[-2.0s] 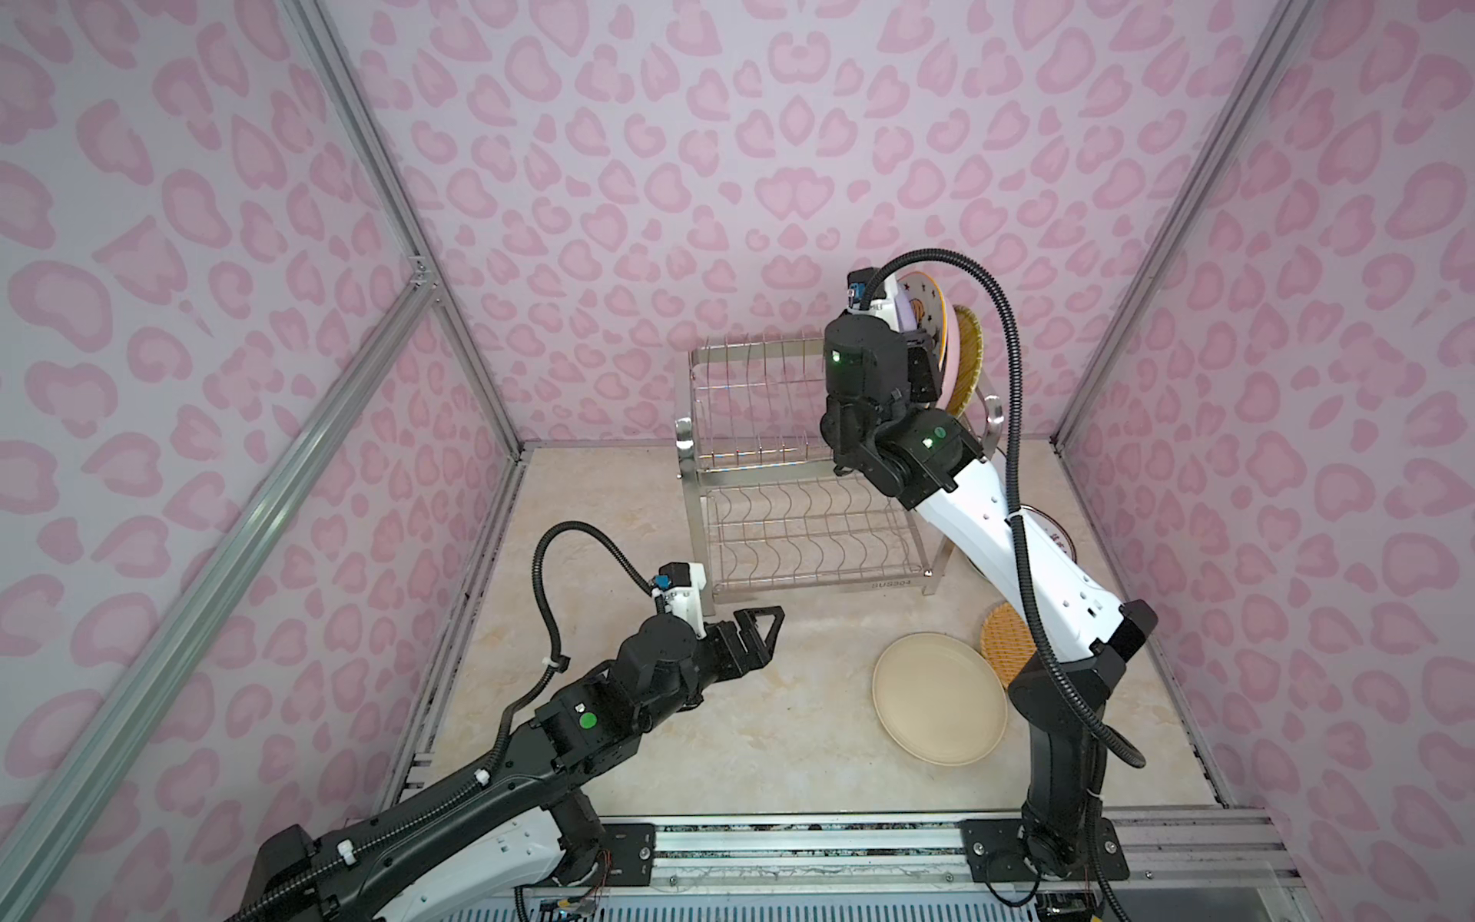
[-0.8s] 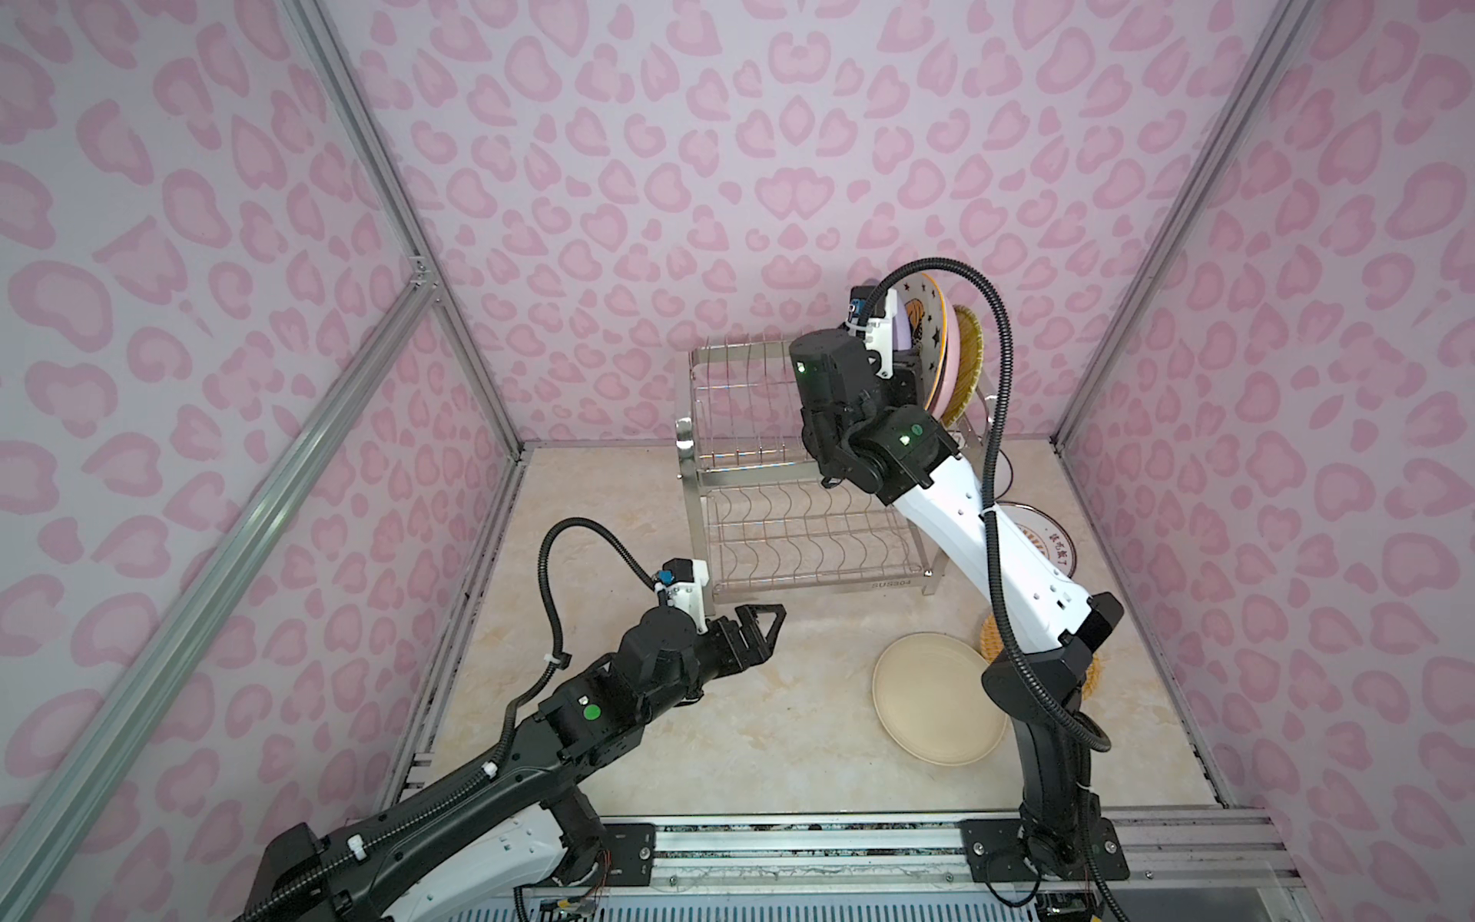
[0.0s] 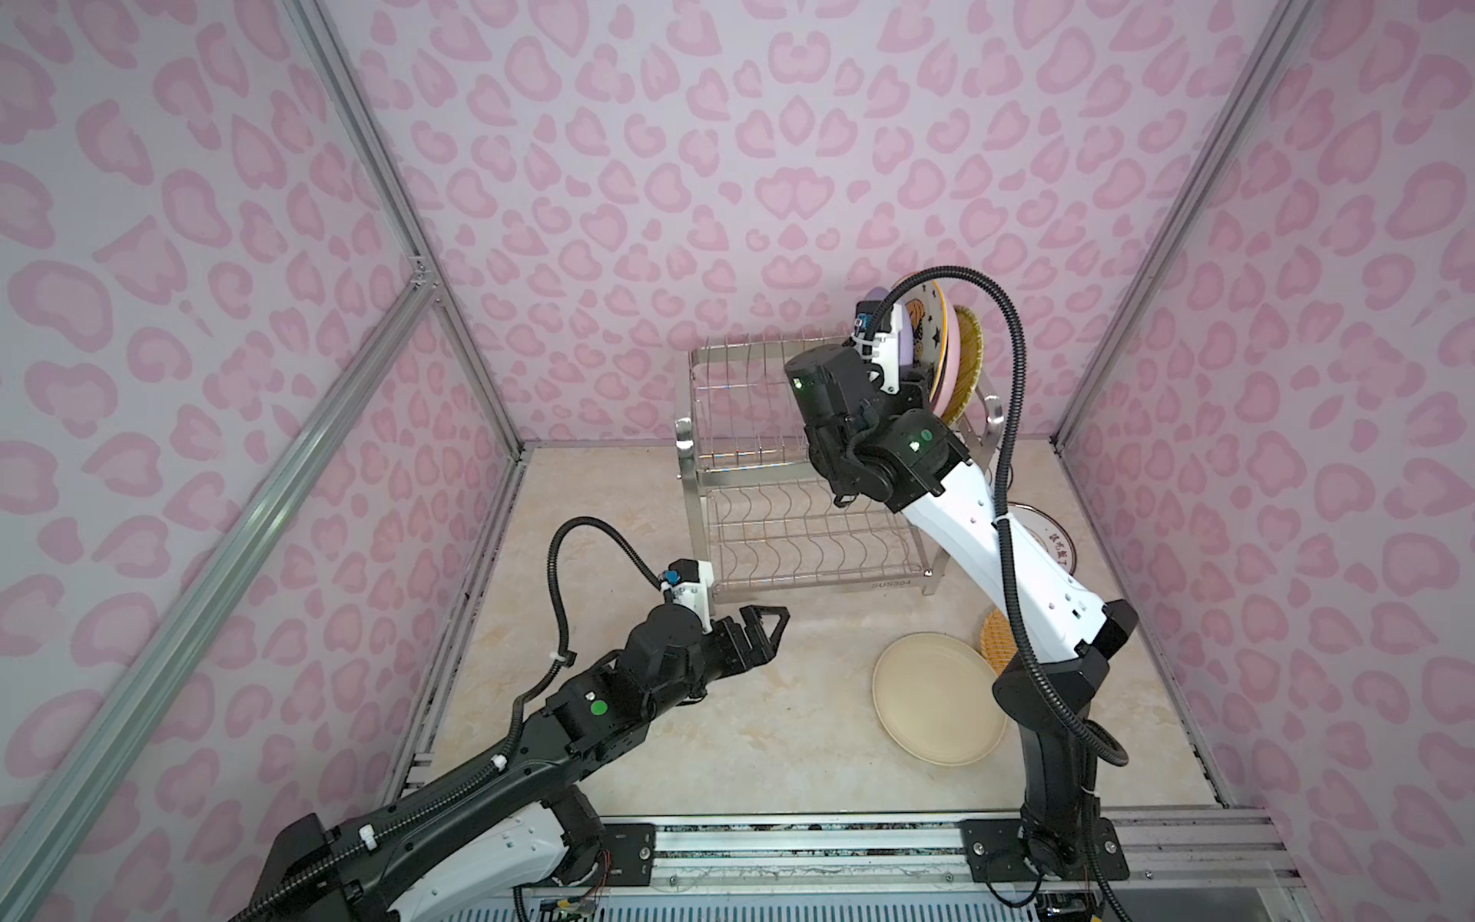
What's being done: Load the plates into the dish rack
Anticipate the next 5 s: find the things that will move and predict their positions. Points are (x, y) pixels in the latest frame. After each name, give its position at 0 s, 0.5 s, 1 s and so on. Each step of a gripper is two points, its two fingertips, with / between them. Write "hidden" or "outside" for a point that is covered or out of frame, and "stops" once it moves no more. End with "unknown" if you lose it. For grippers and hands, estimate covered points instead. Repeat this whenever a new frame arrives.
cream plate: (938, 698) (938, 698) (938, 698) (938, 698) (938, 698) (938, 698) (938, 698) (938, 698) (938, 697) (935, 681) (921, 662)
robot's left gripper: (743, 627)/(787, 613) (743, 628)/(787, 614) (745, 628)/(789, 614) (755, 625)/(800, 612) (764, 628)/(808, 616) (761, 628)/(805, 618) (757, 631)/(800, 622) (750, 630)/(794, 622) (752, 631)/(798, 623) (761, 628)/(807, 623) (798, 617)/(845, 632)
robot's right gripper: (899, 368)/(933, 370) (880, 354)/(960, 360) (890, 337)/(979, 344) (952, 365)/(1056, 371) (1015, 436)/(1114, 448) (1019, 574)/(1091, 601) (981, 691)/(1017, 717) (988, 724)/(1013, 747) (987, 722)/(999, 733) (989, 716)/(991, 718) (982, 681)/(985, 683)

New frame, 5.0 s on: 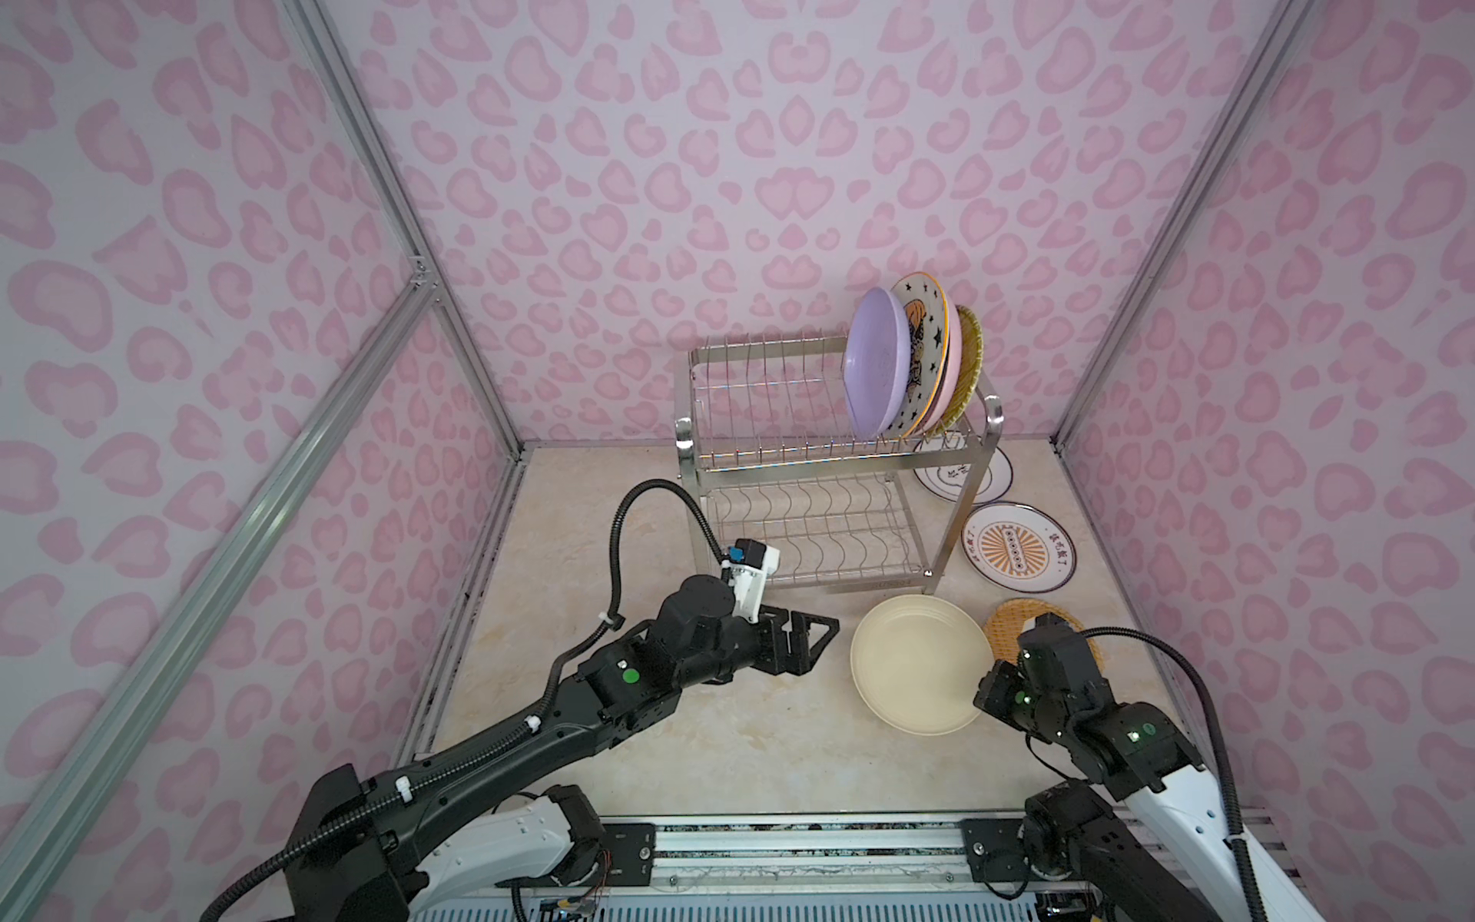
cream plate: (922, 664) (908, 629) (897, 610) (889, 605) (887, 601) (889, 601) (883, 603) (878, 555) (845, 415) (845, 344) (844, 335)
robot's left gripper: (791, 616)/(838, 627) (866, 639)/(890, 700) (900, 658)/(906, 710) (911, 656)/(915, 691) (909, 660)/(912, 678) (912, 656)/(913, 660) (909, 657)/(910, 661) (909, 642)/(911, 647) (868, 472)/(871, 476) (849, 312)/(851, 311) (849, 314)/(851, 313)
robot's right gripper: (982, 684)/(985, 685) (975, 634)/(978, 635) (953, 606)/(955, 607) (951, 606)/(953, 607) (950, 604)/(952, 605) (955, 599)/(958, 599) (942, 584)/(995, 601) (990, 567)/(1047, 579) (976, 577)/(1024, 585) (962, 587)/(1006, 592) (959, 599)/(1002, 603)

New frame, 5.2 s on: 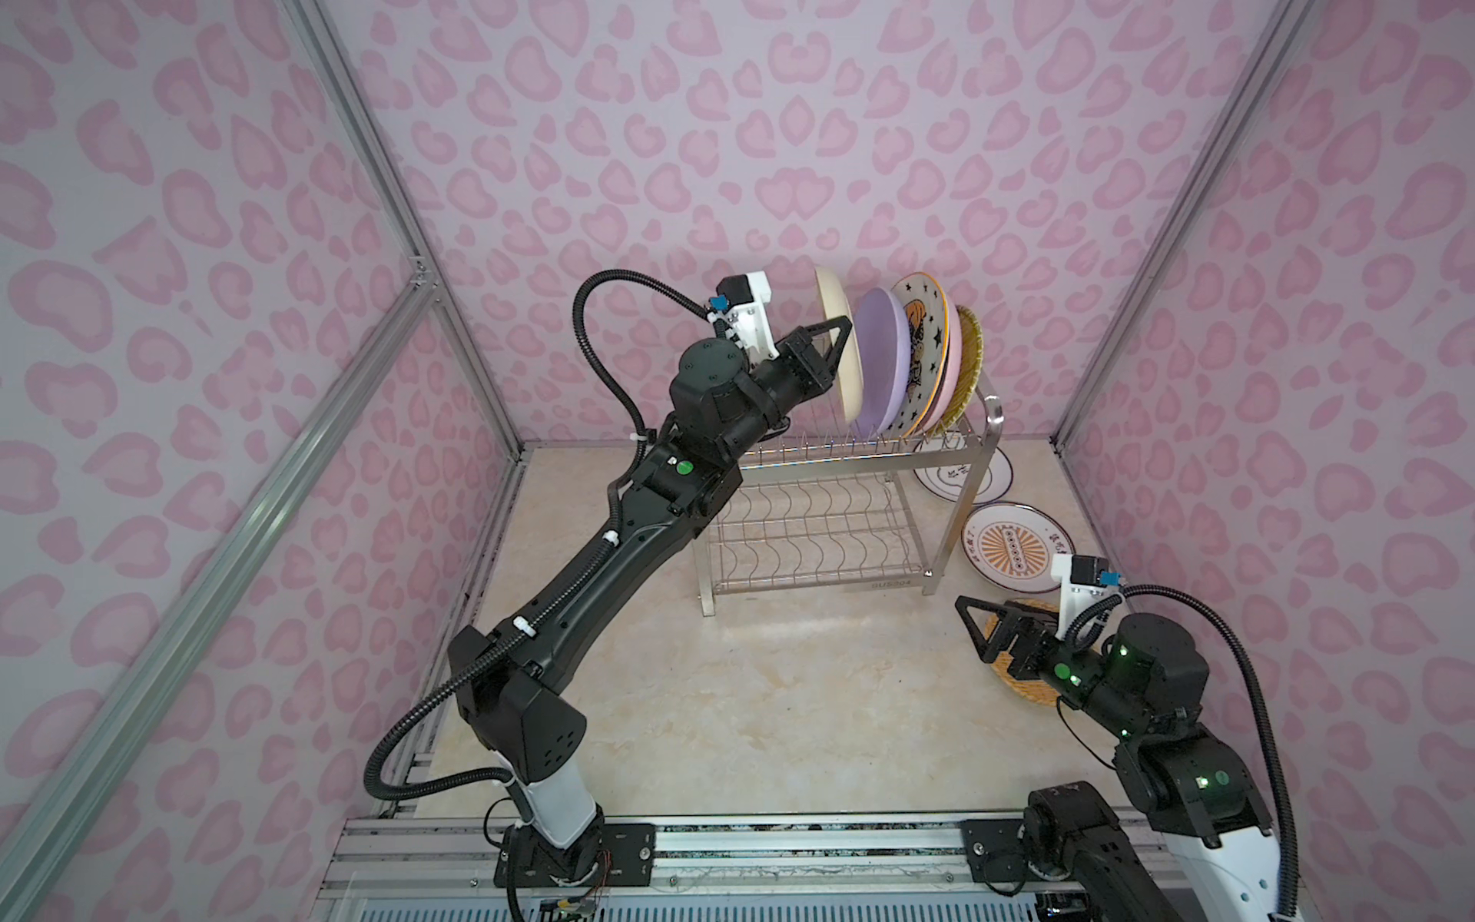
robot's left gripper: (848, 323)/(850, 322) (851, 338)/(853, 337) (880, 344)/(882, 343) (871, 351)/(874, 350) (863, 356)/(875, 352) (846, 359)/(895, 344) (803, 359)/(854, 348) (737, 424)/(785, 437) (697, 512)/(741, 530) (725, 541)/(766, 556) (726, 543)/(767, 557)
robot's right gripper: (959, 600)/(1002, 605) (956, 604)/(998, 611) (955, 605)/(996, 613) (954, 605)/(996, 613) (954, 608)/(994, 614) (954, 608)/(992, 614) (955, 603)/(995, 610) (959, 599)/(1001, 621) (1009, 631)/(1023, 689) (1034, 656)/(1029, 698) (1037, 640)/(1036, 683)

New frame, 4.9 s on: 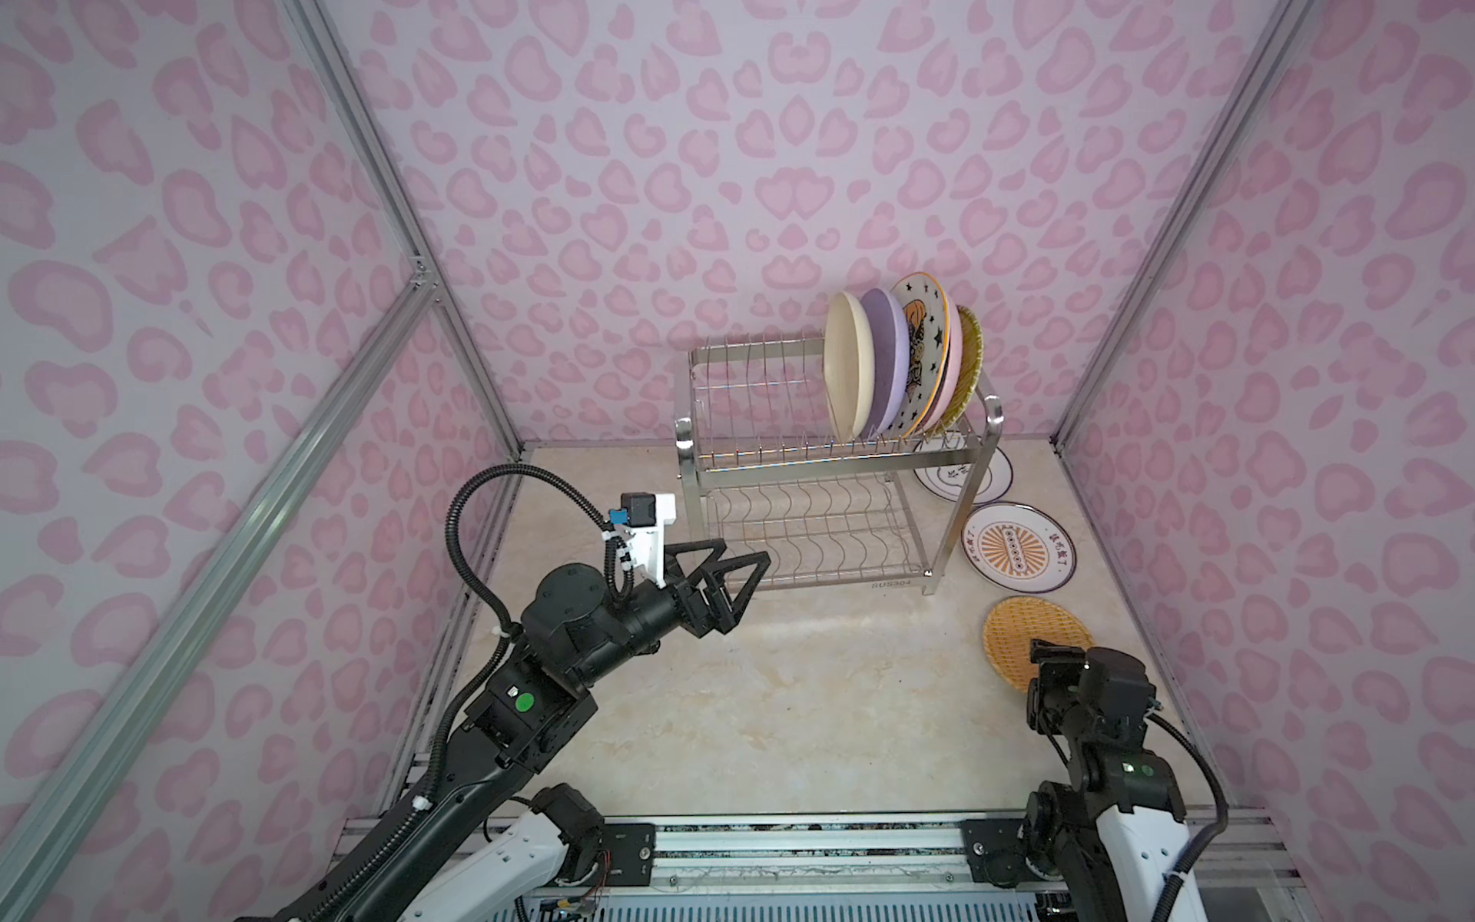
orange woven plate: (1042, 648) (1042, 648) (1042, 648) (1042, 648) (1046, 638) (1046, 632) (1057, 609) (1035, 597) (978, 598) (907, 599) (860, 581)
robot's left gripper: (726, 543)/(767, 557) (727, 540)/(770, 552) (735, 536)/(776, 546) (733, 540)/(773, 552) (727, 552)/(768, 561) (724, 553)/(767, 559) (727, 556)/(771, 561) (729, 555)/(772, 559) (745, 554)/(788, 554) (762, 565)/(802, 554) (772, 578)/(804, 550)
robot's right gripper: (1035, 642)/(1033, 684) (1017, 650)/(1019, 695) (1008, 672)/(1009, 715) (1015, 658)/(1011, 693) (1018, 666)/(1016, 681) (1029, 665)/(1029, 669) (1046, 648)/(1046, 651) (1055, 630)/(1057, 632) (1013, 644)/(1017, 646) (939, 618)/(943, 617) (892, 607)/(896, 605)

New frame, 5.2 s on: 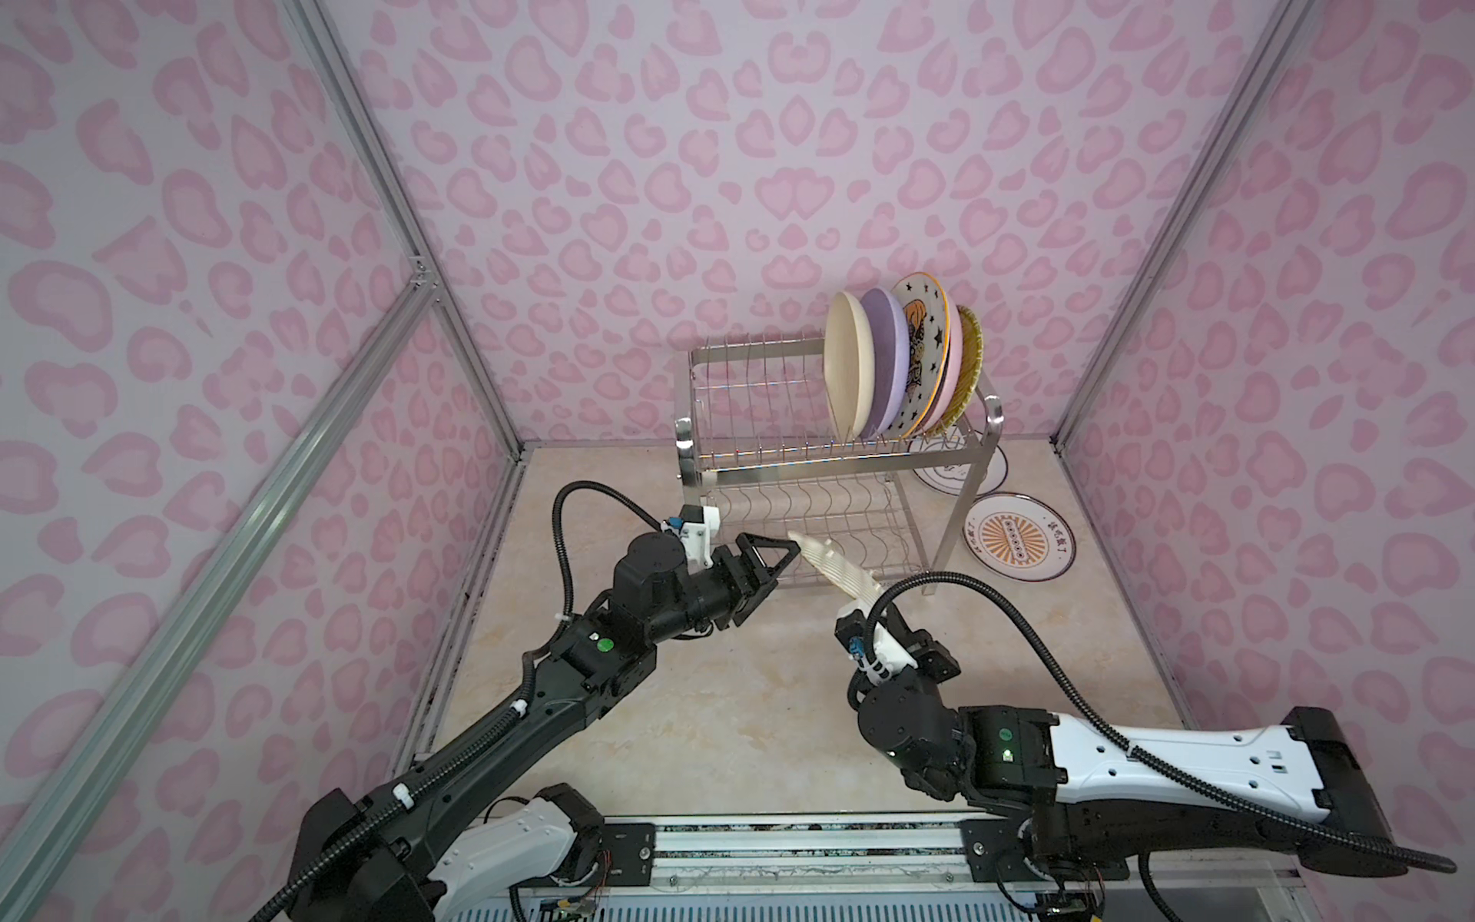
orange woven plate: (841, 574) (833, 575) (831, 577) (830, 579) (827, 576) (813, 574) (807, 574) (814, 509) (795, 371) (825, 346) (824, 359)
robot's left gripper: (777, 579)/(799, 549) (782, 568)/(791, 542) (791, 562)/(794, 549) (792, 563)/(795, 552) (795, 561)/(796, 557) (781, 561)/(782, 557) (764, 578)/(766, 576) (778, 521)/(782, 522) (790, 384)/(797, 385) (824, 343)/(829, 342) (823, 355)/(828, 354)
robot's right gripper: (886, 607)/(890, 606) (876, 611)/(879, 609) (866, 612)/(869, 610) (869, 612)/(873, 610) (871, 615)/(875, 613) (851, 629)/(925, 591) (922, 599)/(995, 579) (906, 609)/(971, 588) (904, 621)/(966, 600) (908, 632)/(967, 611) (910, 638)/(968, 618)

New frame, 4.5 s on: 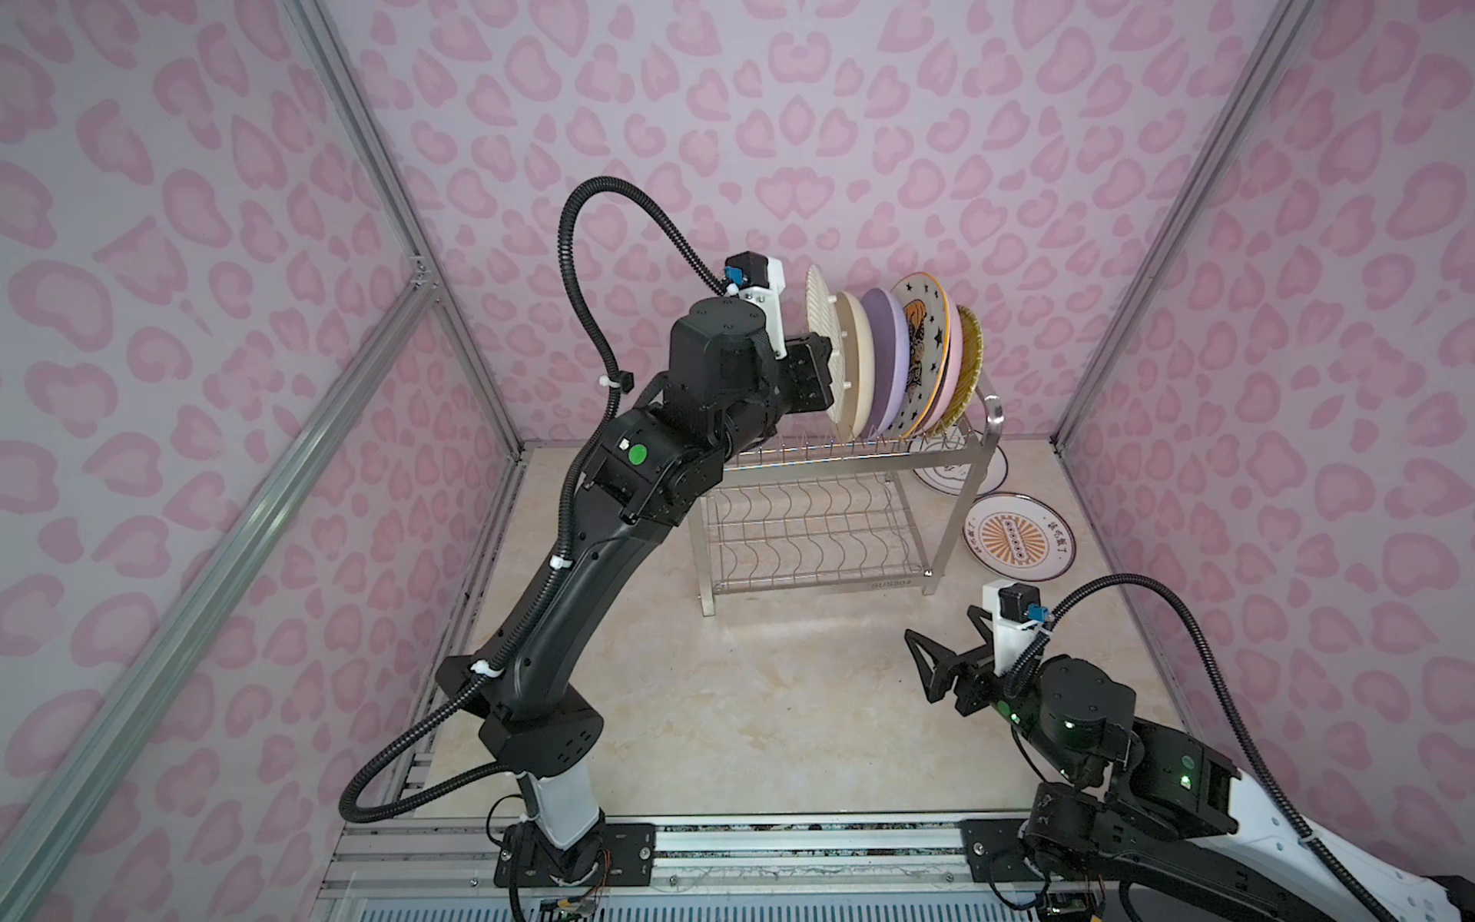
robot's left gripper: (824, 343)/(829, 342) (823, 355)/(828, 354) (821, 357)/(827, 356) (821, 357)/(827, 356) (830, 364)/(836, 363) (836, 376)/(842, 376) (832, 375)/(838, 375) (829, 377)/(835, 376) (836, 375)/(841, 374) (827, 385)/(846, 383) (815, 373)/(851, 368)

